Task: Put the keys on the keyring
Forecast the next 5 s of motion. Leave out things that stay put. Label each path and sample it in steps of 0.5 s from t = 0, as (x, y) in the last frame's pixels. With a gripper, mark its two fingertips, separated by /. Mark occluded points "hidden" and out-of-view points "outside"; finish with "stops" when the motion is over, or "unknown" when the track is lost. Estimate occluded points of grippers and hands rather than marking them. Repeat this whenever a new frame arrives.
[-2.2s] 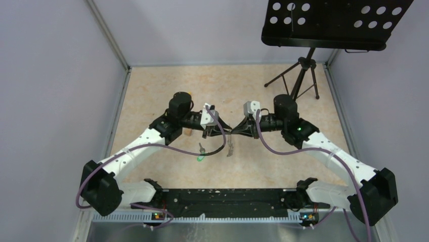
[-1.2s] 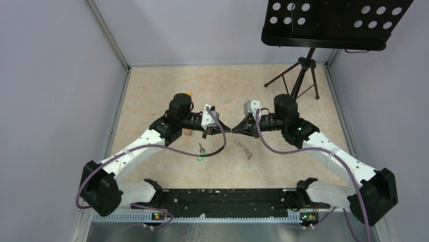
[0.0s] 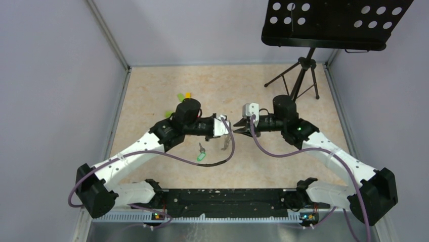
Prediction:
metal keyring holder: (227, 136) (228, 138) (229, 139) (231, 143) (232, 144) (231, 142) (230, 140) (230, 140) (225, 135) (216, 123) (206, 109)
left gripper: (229, 128)/(229, 130) (227, 127)/(226, 129) (229, 130)/(228, 132) (230, 131)/(229, 133) (230, 129)/(229, 133) (231, 128)/(229, 134) (231, 129)/(230, 132) (231, 128)/(231, 130) (226, 122)/(225, 125) (215, 112)/(214, 114) (204, 98)/(203, 101)
right gripper: (233, 125)/(233, 132) (233, 126)/(233, 132) (233, 127)/(233, 133) (232, 130)/(232, 133) (231, 131)/(232, 133) (232, 131)/(232, 133) (232, 129)/(233, 131) (232, 129)/(233, 131) (231, 128)/(231, 133) (229, 126)/(228, 137) (216, 136)/(217, 147)

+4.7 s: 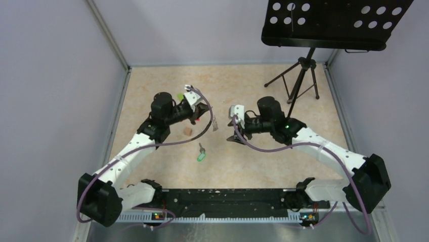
metal keyring holder: (212, 118) (201, 102) (199, 102) (198, 104) (199, 105) (201, 105) (202, 106) (202, 107) stops
left gripper: (210, 107)/(208, 110) (199, 91)/(198, 93) (197, 87)/(196, 90) (198, 90)/(197, 93) (199, 92)/(198, 94) (200, 93)/(198, 95) (200, 94)/(198, 96) stops
right gripper: (228, 125)/(227, 140) (205, 146)/(208, 153) (198, 148)/(203, 153) (198, 150)/(204, 154) (202, 147)/(207, 151) (206, 144)/(211, 148) stops

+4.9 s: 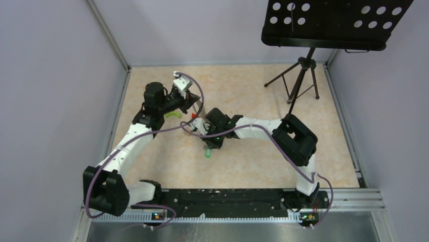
metal keyring holder: (200, 109) (200, 109) (200, 109) (200, 109) (201, 108) (201, 109) (201, 109) (203, 111) (210, 119) (220, 136) (223, 140)
key with green tag: (207, 151) (207, 151) (207, 151) (207, 151) (207, 152) (207, 151) (210, 150) (220, 145) (229, 139) (230, 136) (229, 141)
left gripper: (200, 97)/(199, 99) (200, 97)/(199, 99) (200, 97)/(199, 100) (200, 97)/(199, 100) (200, 97)/(199, 100) (200, 98)/(199, 100) (201, 98)/(199, 101) (202, 99)/(201, 102) (209, 108)/(208, 110) (220, 124)/(219, 126) (224, 130)/(223, 132)
right gripper: (206, 144)/(210, 148) (205, 144)/(210, 148) (205, 144)/(210, 147) (204, 144)/(209, 147) (204, 145)/(209, 148) (204, 146)/(208, 148) (208, 145)/(210, 147) (219, 141)/(221, 142) (229, 134)/(230, 135) (231, 130)/(232, 132) (230, 135)/(230, 137)

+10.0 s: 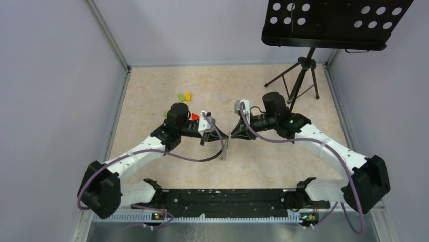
metal keyring holder: (225, 146) (226, 143) (228, 146) (228, 145) (228, 145) (227, 145) (229, 143) (231, 141) (231, 139) (232, 140) (233, 143)
left gripper: (229, 136)/(227, 138) (229, 134)/(227, 136) (229, 136)/(229, 138) (229, 135)/(229, 137) (229, 134)/(229, 136) (229, 134)/(229, 136) (230, 128)/(229, 135) (231, 128)/(229, 134) (232, 129)/(231, 133) (233, 130)/(232, 132) (234, 132)/(233, 134)
right gripper: (231, 134)/(231, 138) (232, 130)/(233, 136) (233, 130)/(233, 137) (231, 132)/(231, 138) (229, 134)/(230, 139) (229, 136)/(230, 138) (231, 134)/(232, 136) (231, 132)/(232, 134) (232, 131)/(232, 133) (234, 127)/(234, 132) (236, 125)/(235, 134)

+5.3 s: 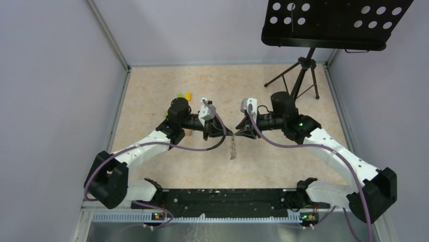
right gripper: (235, 128)/(235, 134) (235, 133)/(235, 136) (238, 128)/(237, 135) (236, 129)/(235, 138) (234, 133)/(234, 140) stops

